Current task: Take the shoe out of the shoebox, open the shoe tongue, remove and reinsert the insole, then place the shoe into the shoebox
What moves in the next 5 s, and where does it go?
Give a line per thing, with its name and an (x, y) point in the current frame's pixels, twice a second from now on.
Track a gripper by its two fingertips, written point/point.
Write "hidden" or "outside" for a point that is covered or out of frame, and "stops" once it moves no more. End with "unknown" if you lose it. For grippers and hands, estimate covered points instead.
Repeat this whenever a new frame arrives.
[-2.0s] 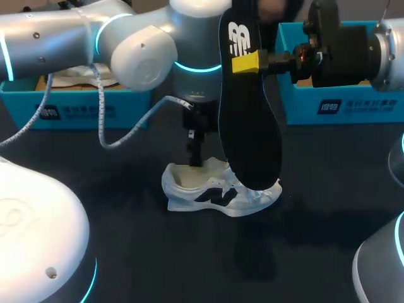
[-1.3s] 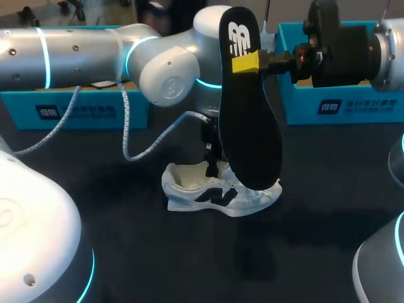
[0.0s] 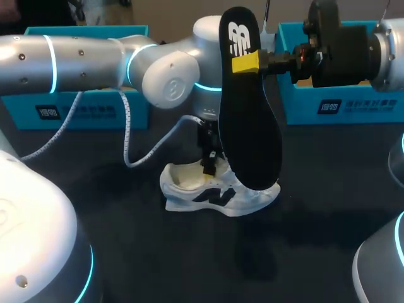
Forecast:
white sneaker: (218, 188) (210, 177) (206, 174) (212, 175) (218, 175) (225, 187) (223, 195) stops
black and blue insole: (247, 104) (247, 104) (247, 104) (247, 104) (247, 104) (247, 104) (247, 104) (247, 104) (247, 104) (250, 103) (270, 99)
robot's left gripper: (210, 179)/(210, 179) (206, 167)/(205, 167) (206, 165)/(205, 165) (208, 160)/(207, 160) (225, 160)/(224, 160) (233, 177)/(232, 177) (232, 186)/(229, 185) (244, 180)/(218, 176) (254, 162)/(221, 161) (257, 128)/(223, 137) (253, 116)/(220, 128)
robot's right gripper: (232, 68)/(232, 68) (232, 68)/(232, 68) (232, 68)/(232, 68) (232, 68)/(232, 68) (232, 68)/(232, 68) (232, 68)/(232, 68) (232, 68)/(232, 68) (232, 68)/(232, 68) (232, 68)/(232, 68) (232, 68)/(232, 68) (258, 60)/(258, 61)

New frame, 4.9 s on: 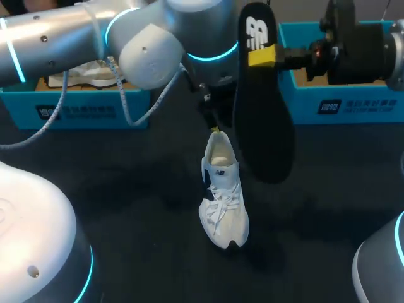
black and blue insole: (262, 98) (300, 99) (305, 100) (297, 78) (278, 80) (271, 90) (255, 97) (248, 103) (237, 103) stops
robot's left gripper: (253, 117)/(220, 129) (244, 104)/(211, 117) (243, 99)/(211, 115) (240, 74)/(216, 99) (228, 67)/(215, 99) (219, 72)/(215, 104) (211, 76)/(211, 106) (219, 79)/(220, 109) (232, 83)/(232, 110) (232, 90)/(231, 102) (229, 94)/(229, 98)
robot's right gripper: (249, 61)/(248, 62) (288, 61)/(288, 62) (294, 62)/(294, 63) (292, 40)/(292, 41) (274, 35)/(274, 36) (270, 51)/(270, 52) (251, 66)/(251, 67) (246, 71)/(246, 73) (228, 73)/(228, 74) stops

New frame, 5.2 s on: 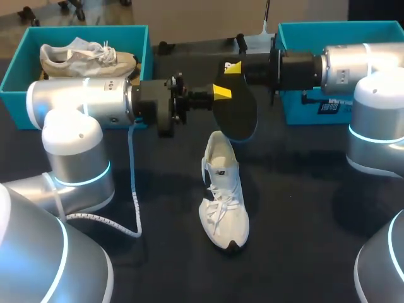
black and blue insole: (235, 103) (226, 97) (223, 96) (223, 96) (223, 98) (220, 98) (216, 92) (214, 81) (213, 84) (213, 91) (213, 100)
robot's left gripper: (231, 96)/(231, 97) (220, 92)/(220, 94) (219, 91)/(219, 93) (219, 91)/(219, 93) (219, 91)/(219, 93) (219, 94)/(219, 97) (210, 86)/(211, 88) (211, 81)/(211, 83) (212, 82)/(212, 83) (209, 83)/(209, 83) (210, 91)/(209, 90)
robot's right gripper: (225, 74)/(225, 75) (239, 64)/(240, 89) (243, 65)/(244, 98) (279, 73)/(279, 102) (294, 77)/(292, 105) stops

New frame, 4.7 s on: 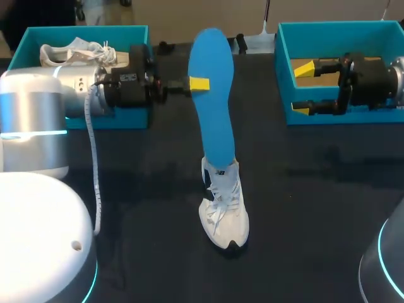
black and blue insole: (213, 94) (214, 105) (215, 111) stops
robot's left gripper: (209, 85)/(209, 84) (209, 94)/(209, 93) (211, 97)/(211, 95) (212, 94)/(212, 92) stops
robot's right gripper: (294, 77)/(292, 106) (294, 77)/(292, 106) (294, 77)/(292, 106) (283, 71)/(289, 97) (264, 63)/(282, 89) (245, 61)/(275, 84) (243, 63)/(278, 81) (223, 75)/(262, 86) (204, 73)/(246, 78) (199, 77)/(241, 76) (194, 78)/(236, 74)

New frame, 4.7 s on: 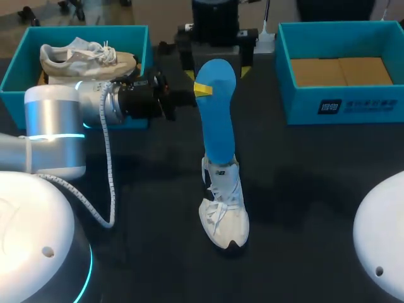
black and blue insole: (217, 109) (217, 109) (217, 109) (217, 109) (217, 109) (217, 109) (217, 109) (217, 109) (217, 109) (209, 94) (200, 80)
robot's left gripper: (212, 93)/(212, 91) (212, 93)/(212, 91) (212, 93)/(212, 91) (212, 93)/(212, 91) (212, 93)/(212, 91) (212, 93)/(212, 91) (212, 93)/(212, 91) (212, 93)/(212, 91) (212, 93)/(212, 91) (212, 93)/(212, 91) (193, 69)/(193, 68)
robot's right gripper: (196, 78)/(238, 75) (194, 78)/(236, 74) (194, 78)/(236, 75) (199, 68)/(240, 67) (223, 68)/(259, 73) (241, 65)/(269, 79) (265, 70)/(280, 92) (272, 72)/(276, 97) (275, 91)/(276, 115) stops

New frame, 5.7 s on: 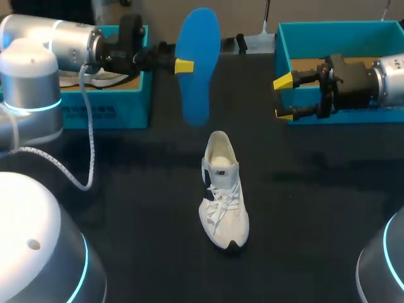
black and blue insole: (198, 63) (199, 51) (199, 55) (200, 68) (201, 80) (205, 89) (212, 94) (221, 94) (227, 93) (232, 92) (235, 92)
robot's left gripper: (193, 66)/(193, 66) (195, 58)/(195, 60) (195, 59)/(195, 61) (197, 64)/(197, 66) (196, 78)/(196, 80) (200, 90)/(200, 91) (209, 95)/(209, 96) (218, 95)/(218, 96) (223, 92)/(223, 94) (231, 93)/(231, 94) (231, 93)/(231, 95)
robot's right gripper: (274, 88)/(276, 113) (274, 89)/(276, 113) (274, 89)/(276, 113) (274, 88)/(276, 113) (274, 88)/(276, 113) (274, 88)/(276, 113) (266, 89)/(267, 113) (243, 97)/(245, 115) (234, 102)/(235, 113) (229, 99)/(230, 110) (230, 100)/(231, 110)

